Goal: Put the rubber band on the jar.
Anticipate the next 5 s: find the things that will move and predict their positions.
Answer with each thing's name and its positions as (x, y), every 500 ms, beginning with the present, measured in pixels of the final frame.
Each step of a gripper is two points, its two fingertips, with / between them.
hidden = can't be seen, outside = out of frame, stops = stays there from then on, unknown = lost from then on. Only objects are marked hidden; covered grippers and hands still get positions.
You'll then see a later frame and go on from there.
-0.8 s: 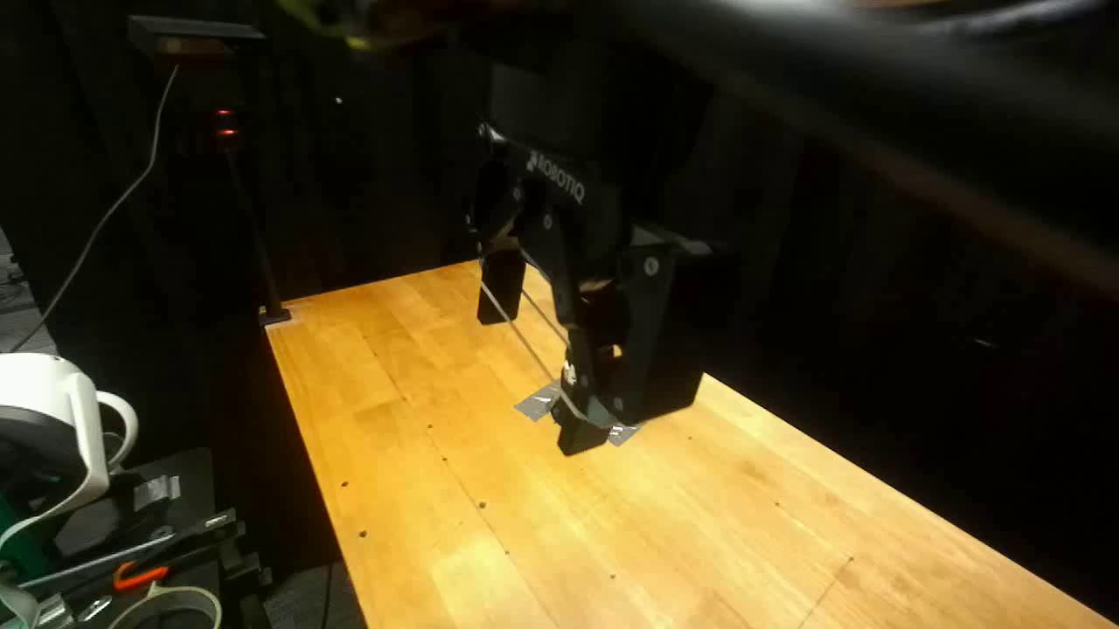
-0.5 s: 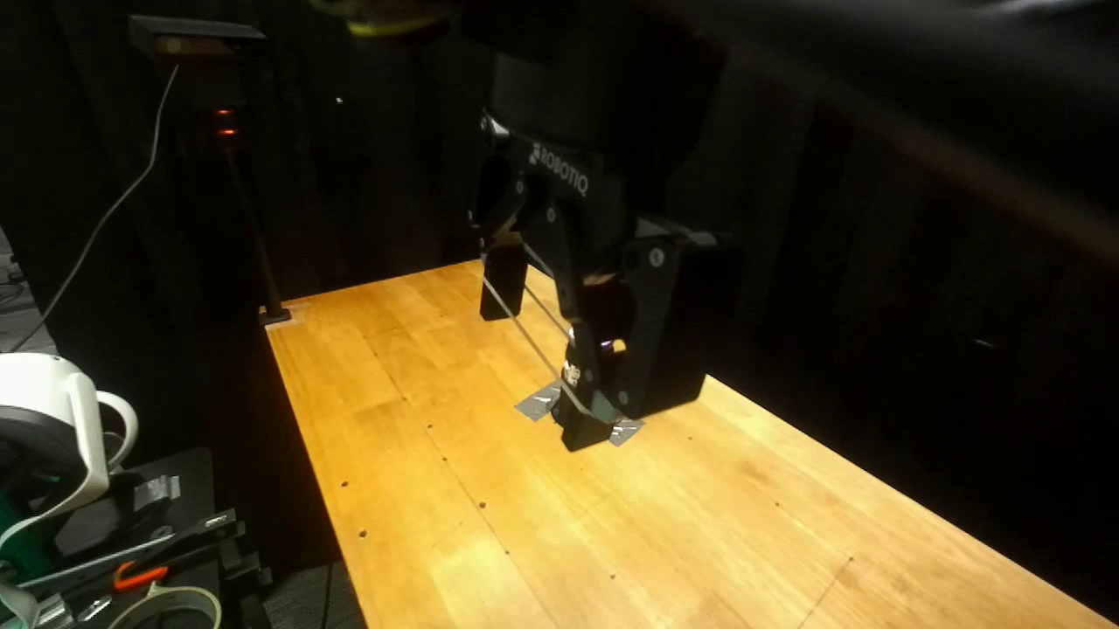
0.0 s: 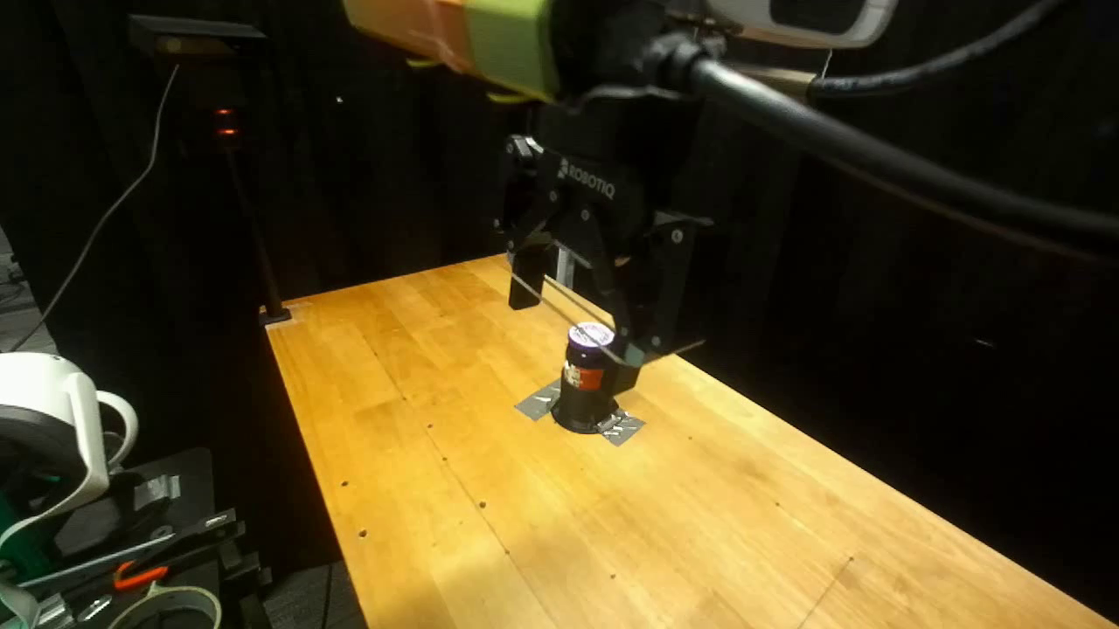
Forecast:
beige rubber band: (573, 314) (629, 287) (620, 286) (607, 288) (618, 308) (627, 328) (625, 335) (621, 334) (611, 334) (598, 335) (589, 340)
gripper: (612, 396)/(525, 315) (667, 331)/(589, 293) (638, 318)/(584, 284) (626, 319)/(577, 292) (640, 329)/(591, 305) (648, 353)/(600, 328) (645, 365)/(597, 339) (640, 363)/(592, 337) (643, 360)/(594, 335) (627, 355)/(577, 331) (607, 369)/(557, 344)

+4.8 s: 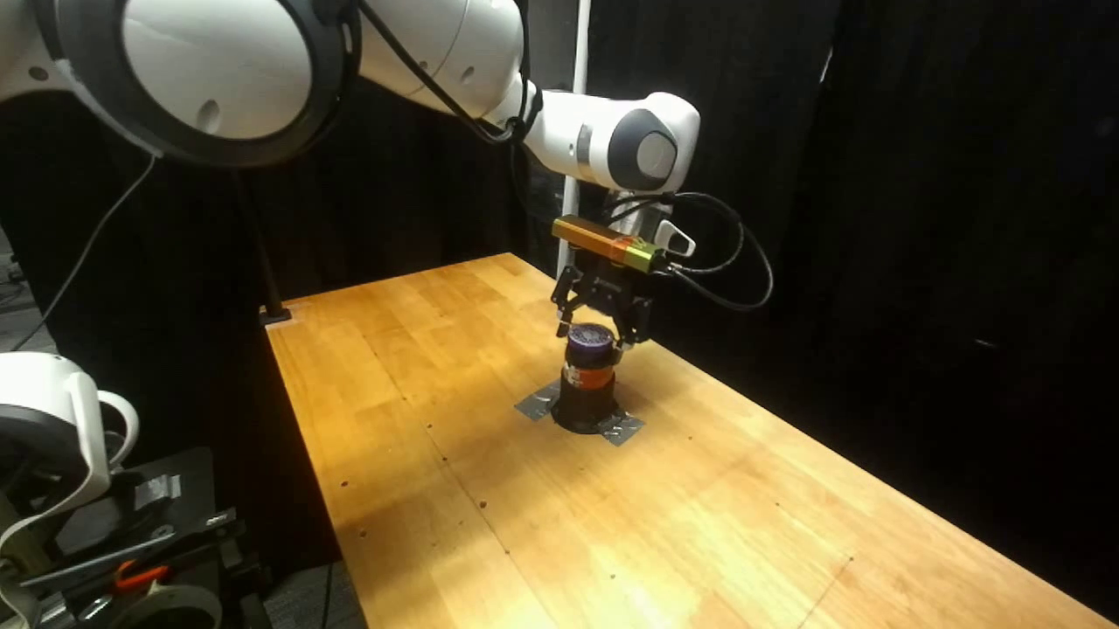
beige rubber band: (591, 335) (586, 346) (581, 357) (581, 359) (582, 360) (581, 362) (580, 363) (581, 361) (587, 356) stops
gripper: (613, 364)/(564, 338) (596, 374)/(544, 349) (581, 386)/(548, 370) (562, 399)/(552, 394) (555, 409)/(545, 403) (562, 393)/(552, 388) (545, 374)/(536, 369) (560, 369)/(551, 365) (578, 343)/(568, 340) (594, 335)/(585, 333) (620, 391)/(603, 386)

